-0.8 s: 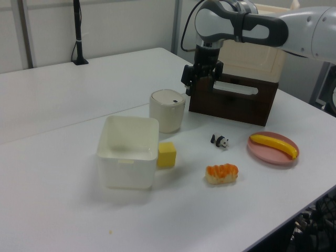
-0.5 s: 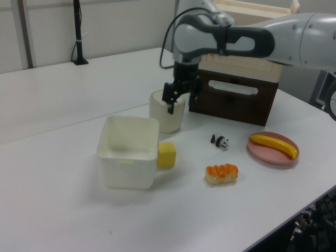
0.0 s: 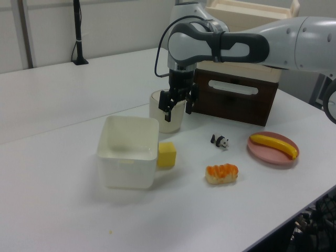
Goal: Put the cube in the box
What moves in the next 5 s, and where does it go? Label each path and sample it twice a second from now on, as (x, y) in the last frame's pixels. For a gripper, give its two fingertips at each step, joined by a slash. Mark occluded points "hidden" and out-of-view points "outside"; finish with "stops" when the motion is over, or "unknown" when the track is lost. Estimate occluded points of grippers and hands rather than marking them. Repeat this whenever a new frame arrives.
yellow cube: (166, 155) (166, 155) (166, 155) (166, 155) (166, 155) (166, 155) (166, 155) (166, 155) (166, 155) (174, 149) (192, 122)
gripper: (188, 113)/(169, 121) (188, 114)/(168, 121) (185, 117)/(166, 125) (185, 114)/(170, 123) (178, 119)/(171, 132) (174, 131)/(169, 145) (187, 128)/(187, 141) (176, 131)/(179, 146) (170, 146)/(174, 161) (172, 151)/(175, 160) (199, 121)/(203, 128)

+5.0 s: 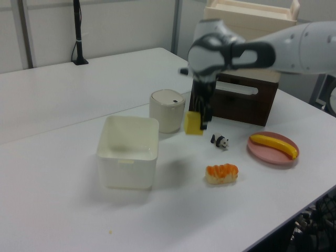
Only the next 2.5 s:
yellow cube: (194, 123) (174, 112) (141, 138) (117, 156) stops
gripper: (198, 123)/(203, 131) (179, 111)/(181, 119) (149, 124)/(148, 138) (156, 118)/(149, 130) (192, 103)/(174, 110) (204, 99)/(183, 105)

